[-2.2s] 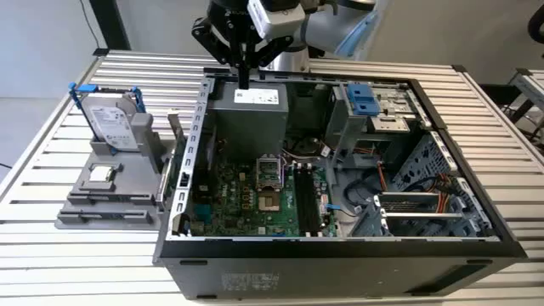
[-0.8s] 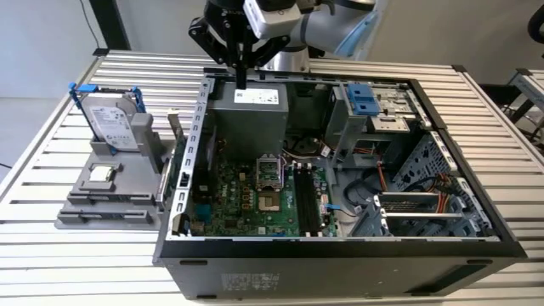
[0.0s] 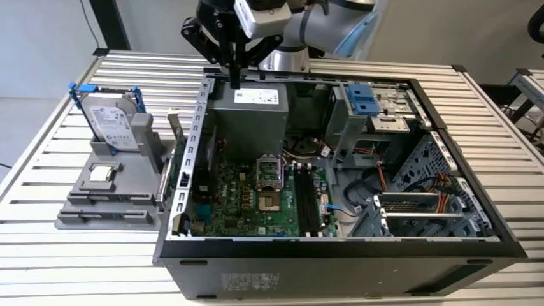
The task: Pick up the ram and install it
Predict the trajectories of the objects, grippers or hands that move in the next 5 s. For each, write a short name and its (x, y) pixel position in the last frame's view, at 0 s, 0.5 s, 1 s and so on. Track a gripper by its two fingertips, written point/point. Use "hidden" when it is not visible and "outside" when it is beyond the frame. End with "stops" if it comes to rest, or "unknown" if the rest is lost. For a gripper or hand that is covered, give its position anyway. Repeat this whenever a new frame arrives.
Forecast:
gripper: (237, 86)/(237, 86) (232, 85)/(232, 85) (226, 85)/(226, 85) (220, 85)/(220, 85) (214, 85)/(214, 85) (210, 85)/(210, 85) (205, 85)/(205, 85) (201, 85)/(201, 85) (196, 84)/(196, 84) (190, 84)/(190, 84) (184, 84)/(184, 84)

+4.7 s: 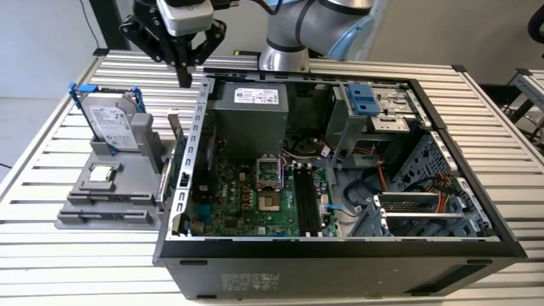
gripper: (188, 84)/(188, 84) (182, 84)/(182, 84) (177, 84)/(177, 84) (173, 84)/(173, 84) (167, 84)/(167, 84) (161, 83)/(161, 83) (155, 83)/(155, 83) (148, 83)/(148, 83) (142, 83)/(142, 83) (136, 83)/(136, 83) (128, 82)/(128, 82)

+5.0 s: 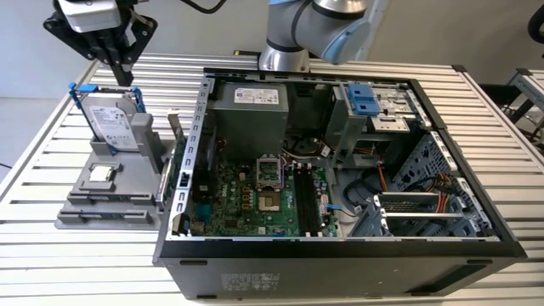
gripper: (128, 82)/(128, 82) (119, 82)/(119, 82) (112, 82)/(112, 82) (105, 82)/(105, 82) (98, 81)/(98, 81) (92, 81)/(92, 81) (88, 81)/(88, 81) (86, 81)/(86, 81) (86, 81)/(86, 81) (83, 85)/(83, 85) (80, 89)/(80, 89)

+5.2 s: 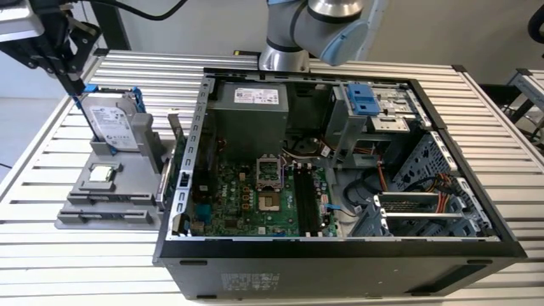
gripper: (78, 91)/(78, 91) (75, 96)/(75, 96) (74, 98)/(74, 98) (70, 102)/(70, 102) (66, 108)/(66, 108) (62, 115)/(62, 115) (58, 122)/(58, 122) (56, 124)/(56, 124) stops

